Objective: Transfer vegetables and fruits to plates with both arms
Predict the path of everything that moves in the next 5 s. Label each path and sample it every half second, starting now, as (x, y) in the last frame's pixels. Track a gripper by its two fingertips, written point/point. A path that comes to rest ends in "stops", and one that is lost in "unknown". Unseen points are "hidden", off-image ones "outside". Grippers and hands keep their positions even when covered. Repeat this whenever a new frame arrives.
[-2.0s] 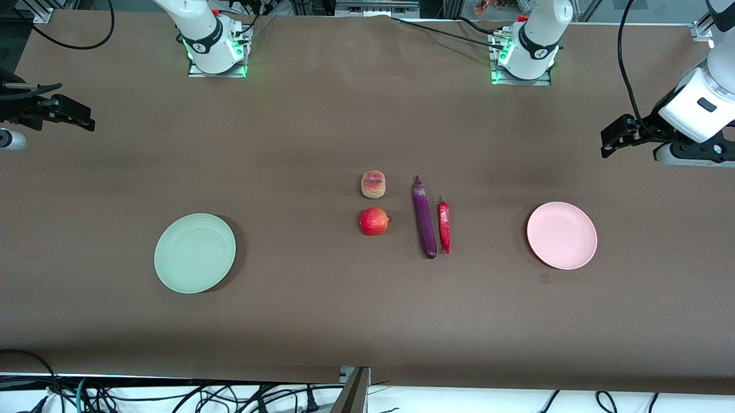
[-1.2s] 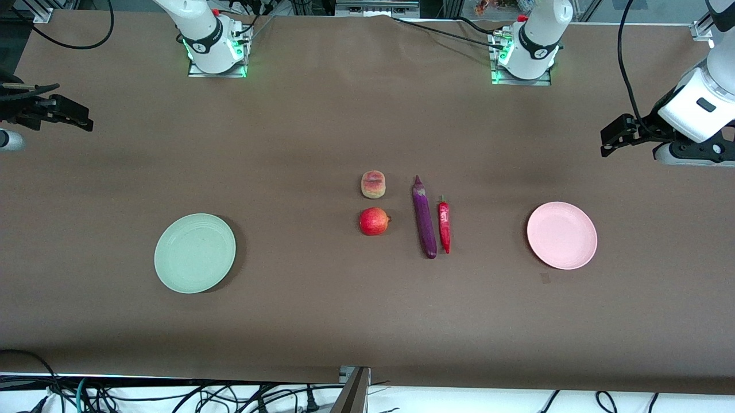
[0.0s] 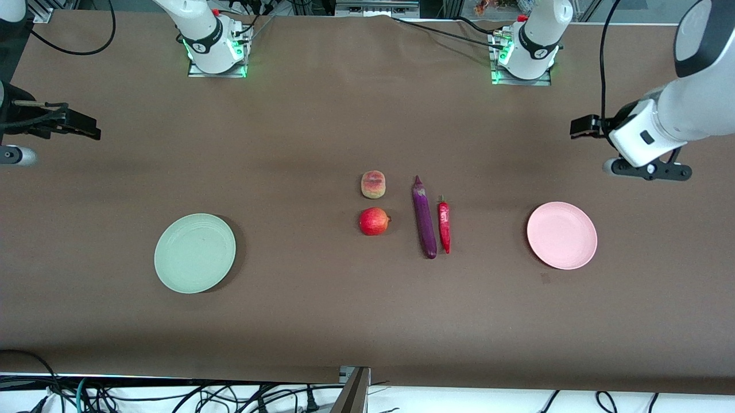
peach: (373, 185) (373, 185) (373, 185) (373, 185) (373, 185) (373, 185) (373, 185) (373, 185) (372, 186) (369, 190) (331, 199)
red chili pepper: (444, 226) (444, 226) (444, 226) (444, 226) (444, 226) (444, 226) (444, 226) (444, 226) (490, 229) (533, 233) (548, 236)
robot's left gripper: (574, 135)/(617, 139) (532, 157)/(574, 159) (459, 204)/(496, 201) (418, 219)/(449, 216) (434, 215)/(465, 215) (437, 219)/(468, 221) (438, 215)/(458, 216) (442, 218)/(452, 219) (478, 221)/(486, 223) (546, 219)/(553, 223) (546, 219)/(567, 235)
robot's right gripper: (51, 135)/(97, 136) (76, 148)/(118, 147) (138, 170)/(175, 170) (201, 181)/(237, 185) (282, 179)/(316, 188) (334, 177)/(365, 186) (354, 175)/(383, 183) (357, 177)/(385, 185) (358, 183)/(386, 191) (361, 186)/(383, 192) (327, 192)/(351, 198)

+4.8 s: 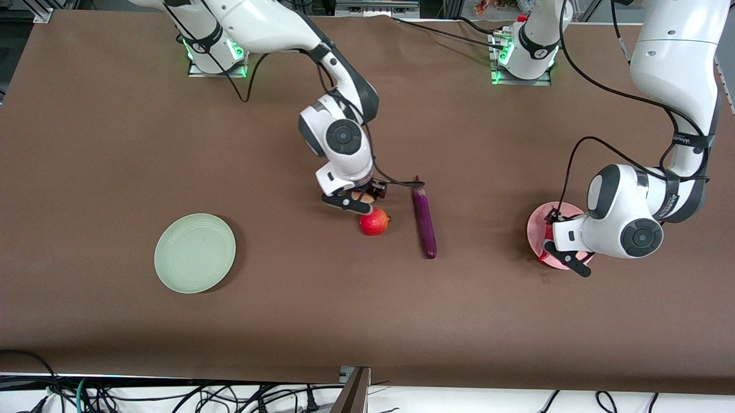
peach: (363, 194) (273, 210) (191, 225) (179, 234) (174, 240) stops
purple eggplant: (425, 218) (425, 218) (425, 218) (425, 218) (422, 219) (441, 212) (496, 194) (558, 203) (560, 211) (561, 220) (562, 225)
robot's left gripper: (549, 221)/(565, 232) (524, 212)/(551, 228) (441, 200)/(474, 199) (409, 214)/(439, 210) (405, 217)/(431, 213) (417, 213)/(428, 212) (487, 197)/(499, 196) (559, 206)/(572, 210) (565, 218)/(575, 225) (558, 215)/(582, 232) (578, 208)/(607, 227)
robot's right gripper: (350, 191)/(373, 197) (260, 211)/(287, 216) (176, 231)/(202, 232) (167, 240)/(191, 240) (163, 246)/(188, 246) (179, 252)/(211, 248) (264, 235)/(296, 240) (328, 223)/(359, 229) (355, 215)/(384, 221) (356, 220)/(385, 226) (357, 222)/(386, 227)

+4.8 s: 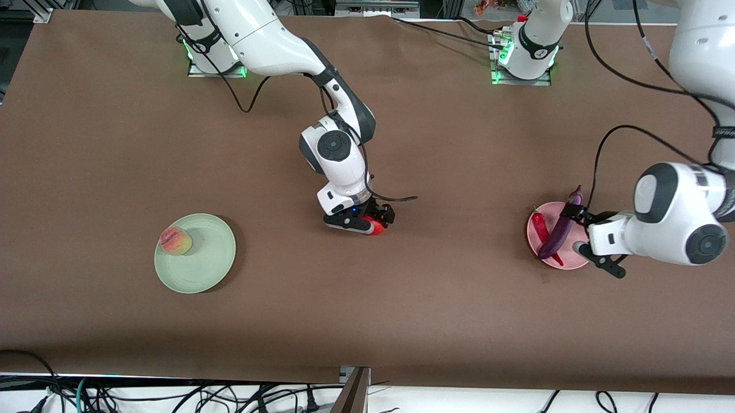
red pomegranate: (372, 223) (369, 225) (367, 228) (308, 232) (245, 235) (219, 236) (213, 235) (207, 234) stops
robot's left gripper: (563, 213)/(589, 231) (612, 197)/(652, 215) (627, 186)/(677, 194) (623, 160)/(675, 162) (617, 154)/(665, 155) (615, 154)/(663, 155) stops
robot's right gripper: (356, 221)/(385, 226) (359, 223)/(385, 228) (357, 229)/(381, 232) (298, 237)/(325, 240) (223, 243)/(251, 242) (191, 244)/(217, 241) (188, 245)/(217, 243) (165, 231)/(199, 229) (114, 194)/(152, 193) (71, 139)/(115, 141) (50, 121)/(97, 123)

